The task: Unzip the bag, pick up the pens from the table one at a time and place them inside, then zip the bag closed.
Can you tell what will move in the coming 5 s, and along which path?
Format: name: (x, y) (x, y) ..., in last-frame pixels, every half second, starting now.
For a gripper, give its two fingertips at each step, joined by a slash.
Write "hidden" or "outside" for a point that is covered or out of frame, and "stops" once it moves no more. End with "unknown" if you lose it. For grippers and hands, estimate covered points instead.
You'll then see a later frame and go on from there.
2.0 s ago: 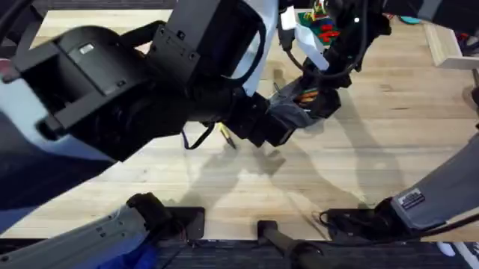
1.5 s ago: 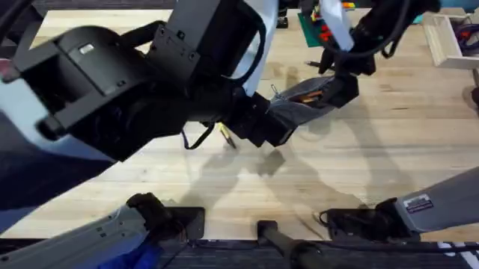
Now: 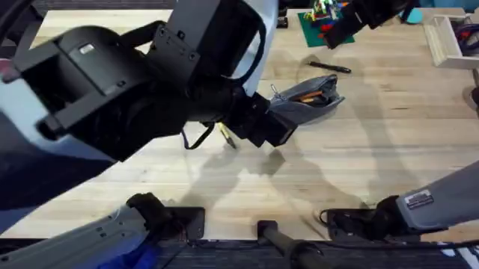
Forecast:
black pen: (329, 66) (329, 66) (329, 66) (329, 66) (329, 66) (331, 64) (333, 63) (335, 63) (341, 53) (349, 40) (342, 50)
robot's right gripper: (331, 42)/(362, 23) (335, 47)/(365, 33) (335, 54)/(362, 40) (328, 67)/(351, 53) (326, 72)/(345, 60) (334, 67)/(337, 65) (336, 67)/(336, 67) (334, 72)/(334, 72) (343, 54)/(343, 54) (358, 41)/(358, 41) (366, 50)/(366, 50)

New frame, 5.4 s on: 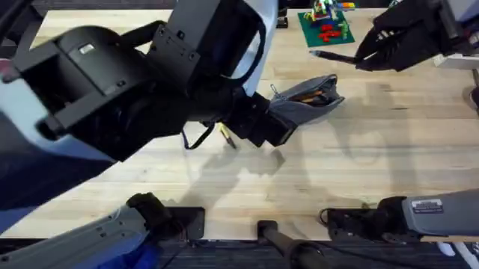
black pen: (336, 58) (328, 69) (320, 79) (313, 89) (308, 94) (311, 101) stops
robot's right gripper: (358, 62)/(358, 62) (346, 73)/(346, 72) (336, 82)/(336, 82) (330, 92)/(330, 92) (325, 97)/(325, 97) (330, 111)/(312, 86) (330, 110)/(311, 84) (328, 95)/(313, 66) (324, 64)/(318, 39) (316, 49)/(321, 37) (314, 36)/(328, 29)

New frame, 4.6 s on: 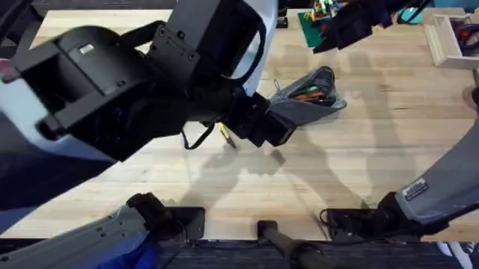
yellow pen with black tip: (222, 129) (222, 129) (222, 129) (222, 129) (222, 129) (222, 129) (222, 129) (222, 129) (222, 129) (224, 125) (236, 100)
robot's left gripper: (244, 95)/(279, 120) (244, 95)/(279, 120) (226, 89)/(267, 101) (211, 99)/(253, 94) (206, 108)/(246, 102) (198, 113)/(233, 104) (205, 120)/(235, 108) (208, 122)/(229, 114) (218, 119)/(221, 118) (222, 117)/(222, 117) (229, 99)/(229, 99)
robot's right gripper: (315, 47)/(321, 35) (318, 31)/(334, 24) (353, 1)/outside (387, 1)/outside (384, 43)/(429, 31) (382, 58)/(426, 50) stops

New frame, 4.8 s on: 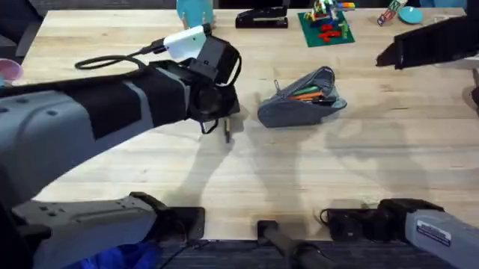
yellow pen with black tip: (227, 120) (251, 69) (283, 31) (317, 36) (333, 59) (324, 71) (315, 84) (308, 95) (309, 102) stops
robot's left gripper: (226, 110)/(226, 110) (242, 57)/(242, 57) (289, 19)/(289, 19) (325, 25)/(325, 25) (341, 58)/(341, 58) (336, 76)/(336, 76) (319, 94)/(319, 94) (308, 91)/(310, 93) (303, 74)/(322, 99) (297, 64)/(318, 89) (269, 44)/(297, 63)
robot's right gripper: (382, 57)/(426, 50) (382, 58)/(426, 51) (395, 64)/(442, 54) (395, 64)/(442, 54) (395, 64)/(442, 54) (395, 64)/(442, 55) (395, 64)/(442, 55) (395, 64)/(442, 54) (387, 63)/(432, 55) stops

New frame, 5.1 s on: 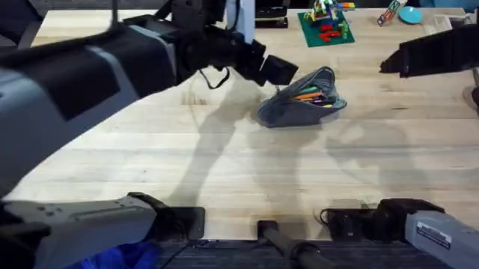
robot's left gripper: (264, 50)/(291, 68) (249, 62)/(273, 83) (242, 79)/(263, 110) (244, 74)/(262, 110) (253, 76)/(260, 118) (263, 81)/(264, 120) (256, 90)/(257, 128) (245, 87)/(250, 122) (248, 93)/(252, 125) (251, 92)/(255, 123) (252, 90)/(257, 121)
robot's right gripper: (386, 63)/(431, 56) (386, 63)/(431, 56) (386, 63)/(431, 56) (386, 64)/(431, 56) (386, 63)/(431, 56) (386, 64)/(430, 56) (366, 70)/(404, 68) (364, 68)/(402, 66) (364, 68)/(402, 66) (364, 67)/(402, 66) (344, 54)/(380, 51)

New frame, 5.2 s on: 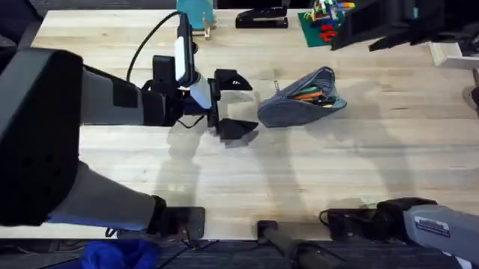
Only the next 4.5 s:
robot's right gripper: (336, 42)/(371, 45) (298, 47)/(331, 48) (275, 73)/(305, 68) (266, 83)/(294, 74) (259, 90)/(286, 81) (256, 99)/(283, 89) (262, 100)/(284, 92) (273, 97)/(278, 95) (276, 96)/(276, 96) (278, 92)/(278, 92)

